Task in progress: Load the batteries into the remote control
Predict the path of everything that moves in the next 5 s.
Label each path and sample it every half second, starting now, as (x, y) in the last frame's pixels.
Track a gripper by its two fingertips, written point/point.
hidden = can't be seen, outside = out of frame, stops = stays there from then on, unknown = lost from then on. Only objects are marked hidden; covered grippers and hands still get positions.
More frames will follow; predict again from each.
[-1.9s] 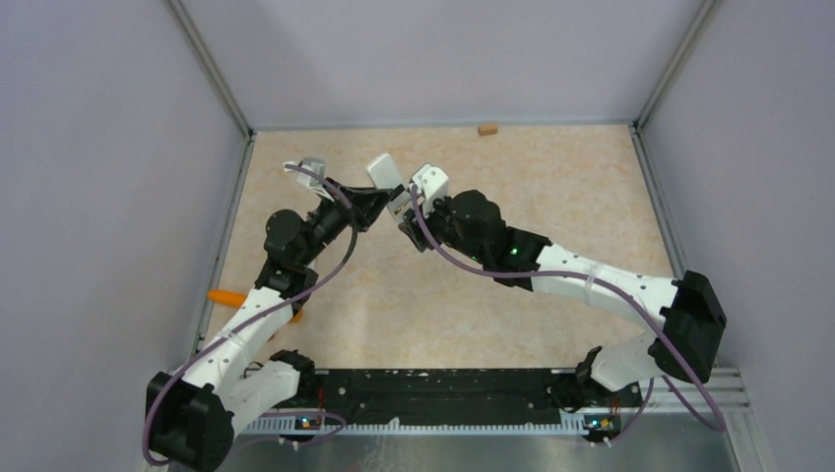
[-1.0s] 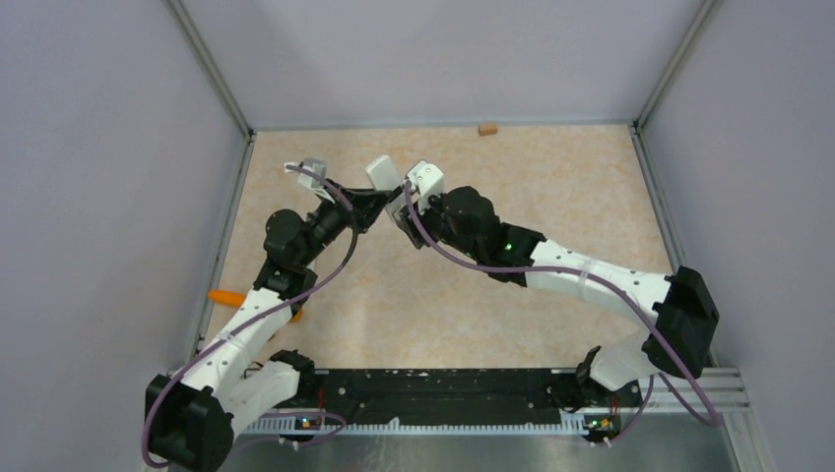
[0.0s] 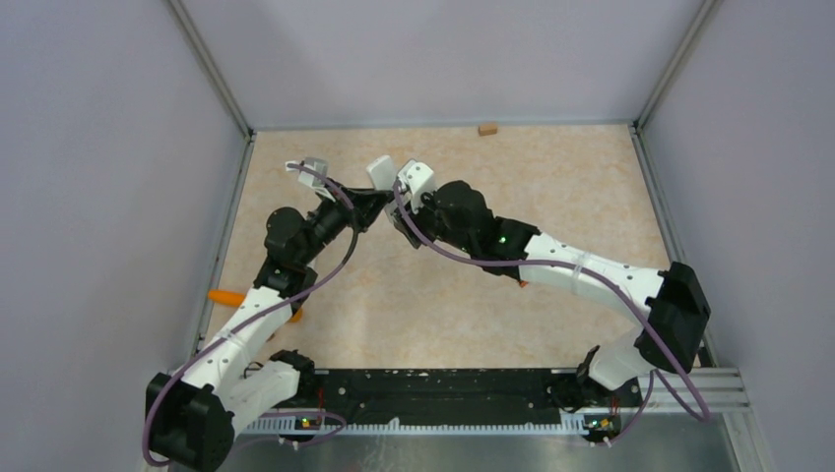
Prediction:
white remote with black label: (393, 188) (391, 188) (392, 193) (395, 210) (397, 229) (397, 245) (397, 246) (397, 246) (394, 247) (387, 258) (382, 268)
robot's left gripper: (388, 190)/(391, 192) (387, 188)/(389, 189) (393, 197)/(395, 198) (396, 204)/(398, 204) (398, 233)/(400, 232) (401, 246)/(401, 244) (401, 245)/(401, 243) (401, 245)/(401, 243) (396, 246)/(397, 244) (379, 257)/(381, 254) (378, 269)/(379, 266)
robot's right gripper: (396, 223)/(410, 208) (395, 219)/(410, 206) (399, 228)/(412, 215) (402, 235)/(417, 224) (406, 262)/(421, 252) (408, 273)/(423, 264) (407, 273)/(424, 262) (405, 272)/(425, 261) (410, 267)/(434, 261) (421, 275)/(442, 263) (419, 298)/(430, 276)

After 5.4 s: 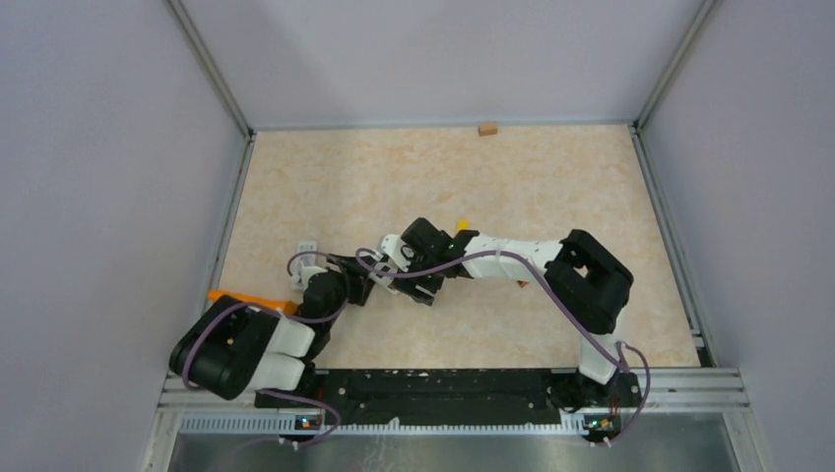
small white battery cover: hidden hidden hidden hidden hidden hidden (410, 245) (410, 238) (411, 228) (414, 231) (425, 244)
robot's left gripper: (374, 277)/(377, 256) (355, 287)/(362, 257) (333, 297)/(345, 266) (350, 282)/(368, 259) (391, 264)/(407, 251) (406, 261)/(409, 259) (408, 253)/(408, 253) (407, 231)/(407, 231) (407, 224)/(407, 224) (407, 223)/(407, 220) (357, 251)/(382, 230)
robot's right gripper: (416, 299)/(424, 276) (421, 306)/(427, 281) (418, 300)/(423, 284) (417, 284)/(424, 269) (409, 272)/(417, 256) (407, 273)/(415, 258) (411, 264)/(435, 243) (427, 228)/(440, 239) (419, 225)/(423, 232) (416, 224)/(416, 224) (428, 241)/(429, 241)

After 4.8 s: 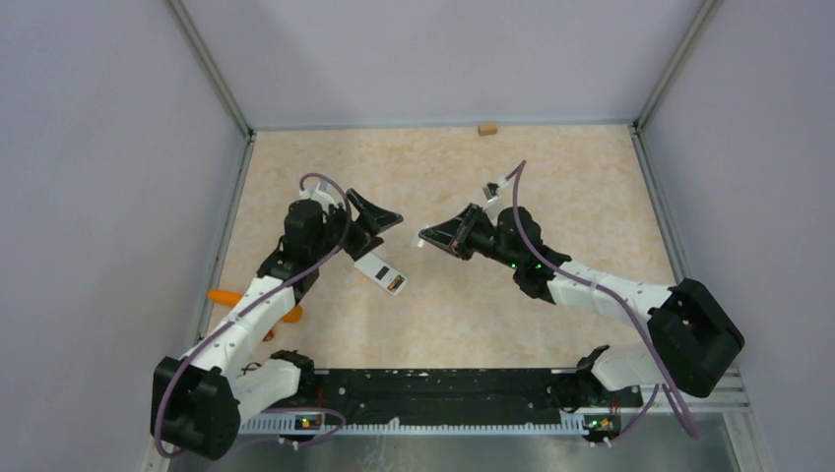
white remote with black label: (381, 274) (381, 274) (382, 272) (388, 270) (401, 266) stops
small white battery cover: (421, 241) (434, 251) (440, 262) (445, 270) (448, 270) (447, 267) (430, 259) (424, 258) (421, 259) (420, 264) (420, 267)
robot's left gripper: (382, 237)/(399, 217) (346, 264)/(370, 248) (364, 261)/(377, 252) (376, 277)/(386, 267) (403, 277)/(408, 269) (414, 278)/(424, 265) (366, 267)/(388, 248) stops
robot's right gripper: (422, 233)/(422, 233) (436, 244)/(436, 244) (442, 253)/(442, 253) (446, 266)/(446, 266) (448, 261)/(448, 261) (450, 261)/(450, 261) (428, 254)/(428, 254) (417, 250)/(417, 250) (418, 261)/(418, 262) stops

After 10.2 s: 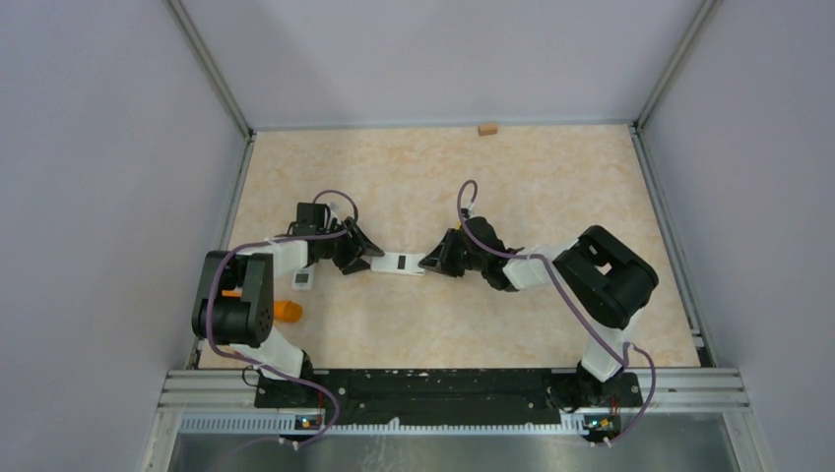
white remote with black label: (398, 263) (398, 263) (398, 263) (398, 263) (398, 263) (398, 263) (398, 263) (398, 262) (418, 243) (487, 202) (523, 214)
robot's left gripper: (371, 265)/(383, 253) (372, 265)/(383, 253) (371, 265)/(383, 253) (372, 264)/(380, 256) (374, 264)/(379, 259) (363, 254)/(378, 241) (315, 234)/(342, 212) (284, 243)/(310, 216) (285, 254)/(310, 227) (299, 270)/(327, 247) (287, 272)/(315, 250)
robot's right gripper: (421, 264)/(423, 264) (419, 262)/(425, 264) (424, 263)/(431, 266) (426, 265)/(428, 266) (423, 264)/(425, 265) (417, 261)/(434, 263) (403, 257)/(422, 234) (397, 278)/(405, 250) (404, 257)/(413, 242) (494, 202)/(512, 200) (515, 217)/(532, 219)

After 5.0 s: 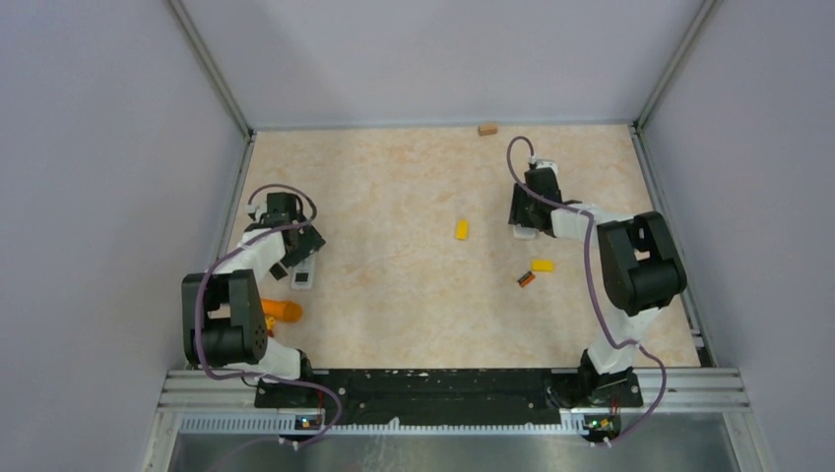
white remote with display and buttons: (304, 265) (316, 264) (361, 263) (412, 240) (426, 228) (431, 224) (438, 221) (443, 225) (441, 228) (445, 249) (447, 275)
robot's left gripper: (287, 272)/(315, 250) (303, 268)/(320, 256) (356, 262)/(371, 254) (417, 235)/(425, 231) (435, 225)/(438, 222) (432, 218)/(441, 212) (412, 194)/(436, 200) (423, 223)/(449, 238) (434, 237)/(440, 242) (436, 255)/(441, 258) (440, 283)/(445, 282)
robot's right gripper: (515, 217)/(533, 219) (507, 216)/(535, 219) (497, 210)/(526, 212) (435, 219)/(447, 224) (435, 204)/(438, 210) (437, 196)/(438, 202) (452, 195)/(456, 205) (456, 205)/(460, 218) (456, 209)/(461, 226) (458, 225)/(477, 235) (464, 255)/(472, 257)

